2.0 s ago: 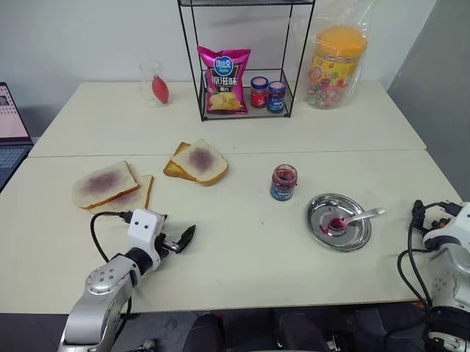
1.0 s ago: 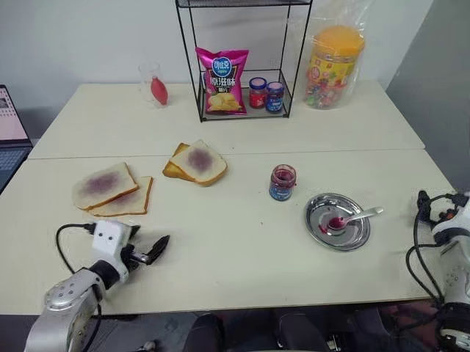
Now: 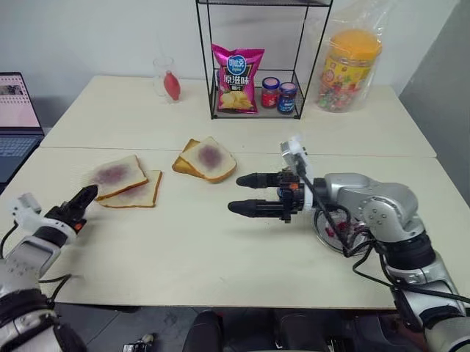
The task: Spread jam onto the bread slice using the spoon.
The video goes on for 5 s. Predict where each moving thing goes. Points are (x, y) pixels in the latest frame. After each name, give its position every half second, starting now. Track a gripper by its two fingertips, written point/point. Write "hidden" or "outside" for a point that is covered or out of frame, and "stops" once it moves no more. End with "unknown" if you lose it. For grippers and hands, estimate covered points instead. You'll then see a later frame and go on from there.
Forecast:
white bread slice with purple stain: (115, 177) (118, 175) (116, 160) (113, 140) (114, 152) (118, 178) (121, 173) (119, 168) (172, 164) (248, 219) (239, 229)
white bread slice with purple stain: (129, 189) (131, 188) (127, 179) (122, 167) (123, 171) (131, 187) stops
left gripper: (96, 186)/(95, 193) (107, 178)/(105, 187) (100, 163)/(99, 168) (93, 141)/(92, 146) (98, 153)/(96, 158) (102, 188)/(100, 193) (103, 178)/(102, 183) (98, 167)/(98, 172) (156, 153)/(156, 157) (233, 197)/(236, 202) (226, 191)/(230, 206)
right gripper: (228, 206)/(236, 181) (225, 202)/(234, 177) (230, 187)/(242, 164) (235, 172)/(251, 151) (239, 164)/(257, 145) (242, 165)/(260, 146) (242, 165)/(260, 147) (242, 164)/(260, 146) (262, 176)/(277, 156) (287, 205)/(298, 182) (304, 213)/(320, 194)

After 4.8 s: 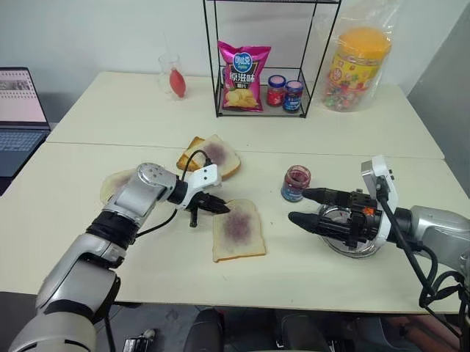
metal spoon: (363, 225) (367, 227) (365, 225) (360, 221) (358, 219) (356, 219) (355, 200) (334, 161) (312, 149) (299, 162) (296, 169)
left gripper: (226, 202)/(230, 211) (225, 175)/(231, 198) (253, 172)/(260, 204) (291, 182)/(297, 218) (290, 183)/(297, 220) (289, 185)/(297, 222) (280, 176)/(290, 212) (256, 164)/(272, 195) (242, 158)/(261, 186) stops
right gripper: (288, 216)/(301, 193) (329, 208)/(349, 195) (365, 210)/(376, 200) (387, 216)/(383, 204) (376, 215)/(372, 197) (371, 210)/(369, 203) (367, 188)/(367, 182) (342, 145)/(342, 140) (314, 131)/(315, 127) (294, 146)/(297, 142) (289, 155)/(292, 151)

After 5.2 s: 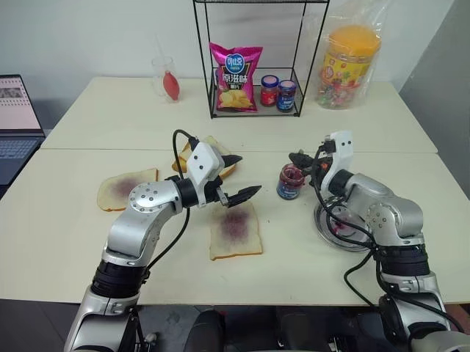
metal spoon: (295, 171) (299, 159) (300, 159) (301, 158) (302, 157) (303, 156) (306, 158) (309, 155) (312, 150) (272, 162) (242, 188)
left gripper: (243, 158)/(262, 186) (245, 158)/(264, 187) (246, 157)/(264, 187) (247, 157)/(265, 186) (247, 156)/(265, 186) (246, 156)/(265, 185) (246, 155)/(264, 184) (247, 155)/(265, 184) (249, 153)/(266, 185) (226, 180)/(244, 210) (197, 232)/(218, 259)
right gripper: (289, 157)/(292, 153) (298, 146)/(299, 142) (300, 146)/(301, 141) (302, 145)/(303, 140) (304, 144)/(305, 139) (306, 143)/(307, 138) (310, 144)/(311, 139) (316, 142)/(316, 136) (320, 136)/(322, 131) (276, 143)/(277, 138) (237, 169)/(239, 166)

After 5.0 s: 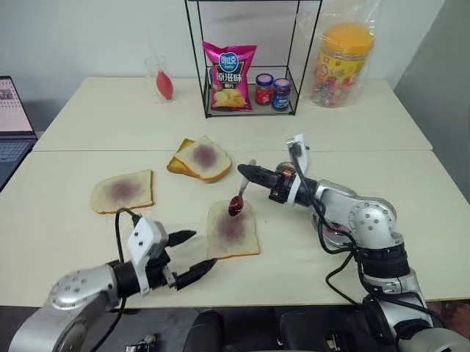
metal spoon: (242, 188) (232, 207) (235, 202) (241, 193) (235, 208) (236, 204) (241, 193) (237, 203) (246, 189) (268, 169) (337, 202)
left gripper: (197, 232)/(218, 259) (199, 240)/(220, 265) (204, 236)/(225, 262) (205, 237)/(225, 264) (202, 246)/(222, 273) (203, 243)/(222, 271) (201, 240)/(220, 268) (199, 241)/(218, 269) (206, 233)/(224, 262) (228, 204)/(245, 236) (263, 210)/(274, 245)
right gripper: (237, 169)/(239, 166) (223, 190)/(225, 187) (225, 186)/(228, 182) (234, 176)/(237, 173) (232, 188)/(234, 184) (233, 184)/(234, 180) (239, 173)/(239, 169) (235, 183)/(236, 180) (244, 170)/(245, 167) (269, 146)/(271, 142) (345, 186)/(346, 181)

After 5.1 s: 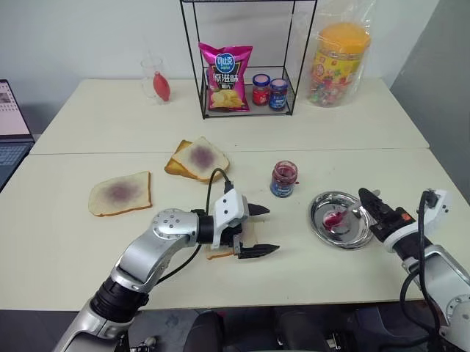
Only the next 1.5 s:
metal spoon: (350, 209) (358, 213) stops
left gripper: (270, 211)/(280, 246) (275, 208)/(286, 243) (272, 203)/(283, 238) (234, 191)/(250, 219)
right gripper: (360, 194)/(361, 188) (372, 203)/(373, 197) (372, 209)/(371, 193) (390, 181)/(418, 190)

